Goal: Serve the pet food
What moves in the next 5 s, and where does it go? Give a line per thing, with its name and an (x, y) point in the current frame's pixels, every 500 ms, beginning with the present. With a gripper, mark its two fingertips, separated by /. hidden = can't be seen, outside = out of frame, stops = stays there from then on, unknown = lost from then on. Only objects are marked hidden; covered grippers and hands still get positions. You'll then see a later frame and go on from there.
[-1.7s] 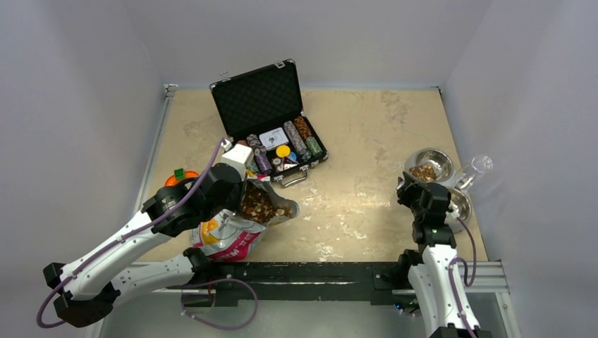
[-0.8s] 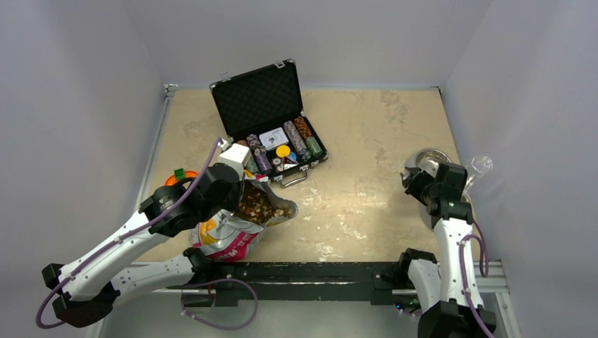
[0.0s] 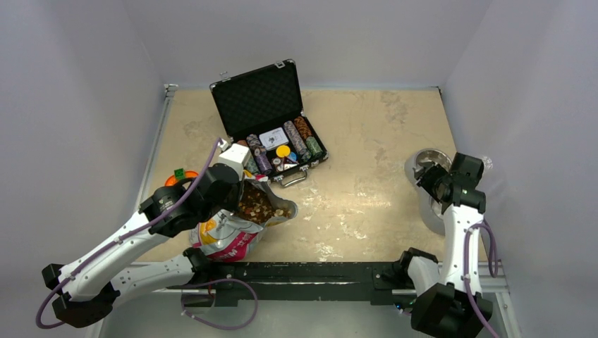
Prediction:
metal scoop: (429, 170) (431, 165) (432, 161) (434, 156) (434, 155) (396, 165) (304, 200) (291, 212) (284, 217) (278, 218) (269, 220)
robot's left gripper: (239, 190)/(239, 190) (239, 190)/(239, 190) (238, 190)/(238, 190) (238, 190)/(238, 190) (238, 190)/(238, 190) (245, 194)/(245, 194) (256, 199)/(256, 199) (258, 203)/(258, 203) (267, 209)/(267, 209) (261, 212)/(261, 212) (257, 209)/(257, 209)
robot's right gripper: (419, 165)/(415, 169) (418, 159)/(414, 162) (420, 154)/(416, 157) (423, 145)/(419, 148) (426, 151)/(423, 155) (385, 171)/(385, 175) (322, 224)/(325, 224) (313, 232)/(316, 231) (320, 232)/(324, 231) (264, 223)/(268, 223) (288, 235)/(290, 237)

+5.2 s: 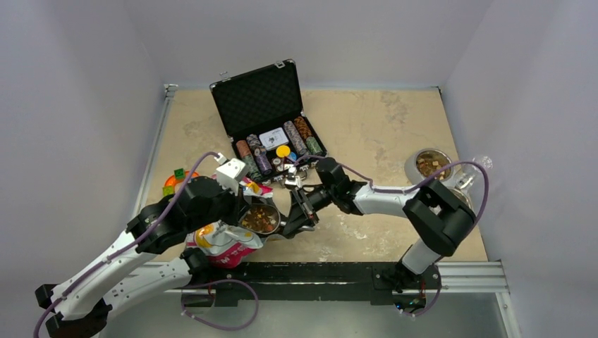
metal scoop: (264, 220) (265, 219) (279, 227) (295, 225) (312, 198) (334, 172) (381, 147) (416, 168) (428, 183) (429, 190) (430, 197)
robot's left gripper: (252, 205)/(252, 205) (249, 204)/(249, 204) (246, 199)/(246, 199) (245, 194)/(245, 194) (239, 189)/(239, 189) (236, 190)/(236, 190) (233, 190)/(233, 190) (234, 191)/(234, 191) (237, 192)/(237, 192) stops
robot's right gripper: (284, 233)/(286, 235) (286, 237)/(287, 239) (302, 247)/(302, 249) (315, 252)/(315, 253) (327, 240)/(327, 241) (333, 194)/(333, 197) (365, 160)/(364, 163) (396, 169)/(393, 172) (410, 180)/(406, 183) (410, 182)/(407, 185) (408, 194)/(405, 197)

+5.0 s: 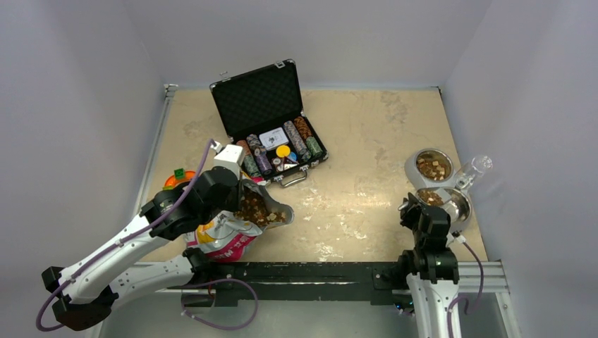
metal scoop: (430, 198) (429, 207) (430, 211) (432, 208) (435, 205) (438, 201) (441, 199) (442, 199) stops
robot's left gripper: (241, 191)/(241, 191) (242, 191)/(242, 191) (238, 191)/(238, 191) (231, 191)/(231, 191) (225, 191)/(225, 191) stops
robot's right gripper: (409, 195)/(406, 198) (412, 205)/(409, 208) (410, 210)/(407, 214) (409, 211)/(407, 215) (413, 208)/(411, 212) (419, 203)/(416, 207) (418, 201)/(415, 205) (418, 198)/(417, 202) (423, 194)/(422, 199) (427, 198)/(427, 202) (429, 202)/(430, 206)

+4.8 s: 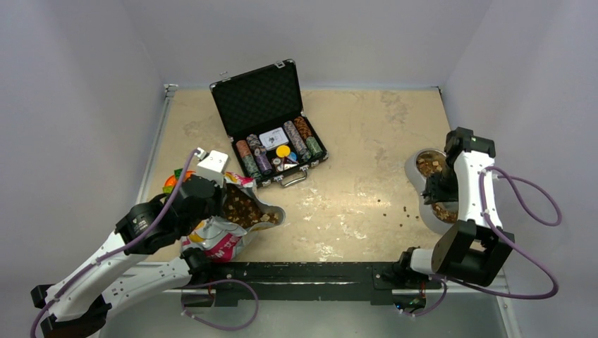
metal scoop: (446, 199) (447, 199) (447, 199) (434, 203) (365, 185) (302, 207) (279, 211) (278, 218) (282, 224) (272, 217) (281, 220)
robot's left gripper: (224, 189)/(224, 189) (227, 190)/(227, 190) (227, 190)/(227, 190) (231, 191)/(231, 191) (245, 195)/(245, 195) (251, 200)/(251, 200) (248, 201)/(248, 201) (251, 203)/(251, 203) stops
robot's right gripper: (427, 200)/(428, 204) (430, 207)/(432, 211) (436, 206)/(438, 210) (432, 220)/(435, 224) (369, 205)/(372, 207) (321, 236)/(323, 237) (296, 236)/(298, 237) (304, 246)/(307, 246) (304, 248)/(307, 248) (294, 230)/(296, 230) (302, 235)/(305, 235)

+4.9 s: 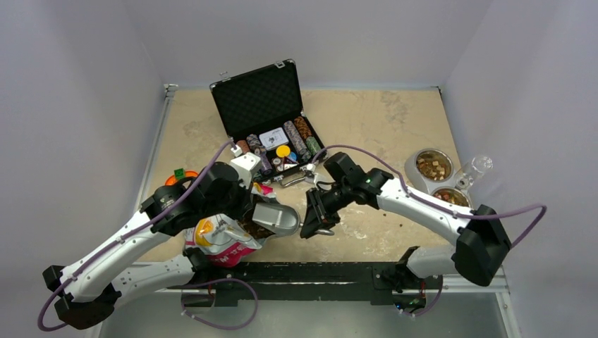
metal scoop: (280, 219) (284, 222) (269, 208) (265, 210) (269, 213) (278, 216) (265, 207) (258, 211) (262, 214) (266, 215) (278, 216)
robot's left gripper: (252, 205)/(252, 205) (258, 210)/(258, 210) (260, 208)/(260, 208) (248, 202)/(248, 202) (244, 200)/(244, 200) (249, 203)/(249, 203) (263, 211)/(263, 211) (252, 205)/(252, 205) (240, 201)/(240, 201) (239, 198)/(239, 198) (239, 195)/(239, 195)
robot's right gripper: (302, 235)/(304, 236) (301, 233)/(305, 234) (264, 213)/(268, 214) (283, 225)/(285, 227) (277, 223)/(278, 225) (299, 230)/(301, 232) (266, 216)/(270, 217) (264, 215)/(266, 217) (275, 222)/(276, 224) (288, 231)/(289, 232) (299, 230)/(299, 231)

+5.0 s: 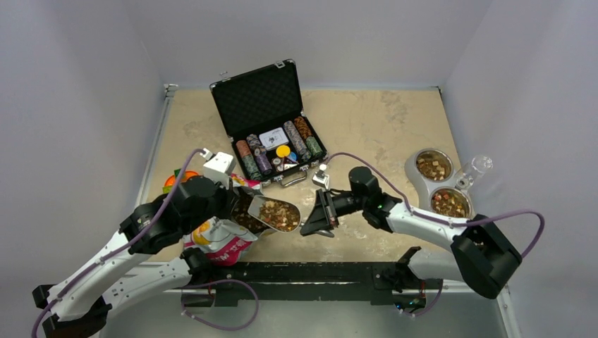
metal scoop: (279, 216) (307, 208) (346, 160) (383, 161) (419, 164) (431, 167) (434, 170) (435, 167) (435, 166) (439, 163) (443, 158)
robot's right gripper: (301, 232)/(302, 233) (323, 230)/(323, 231) (346, 180)/(346, 182) (388, 164)/(387, 168) (412, 169)/(411, 173) (422, 164)/(420, 168) (422, 169)/(420, 173) (425, 163)/(424, 167) (424, 162)/(422, 166) (427, 157)/(425, 160) (436, 151)/(434, 155)

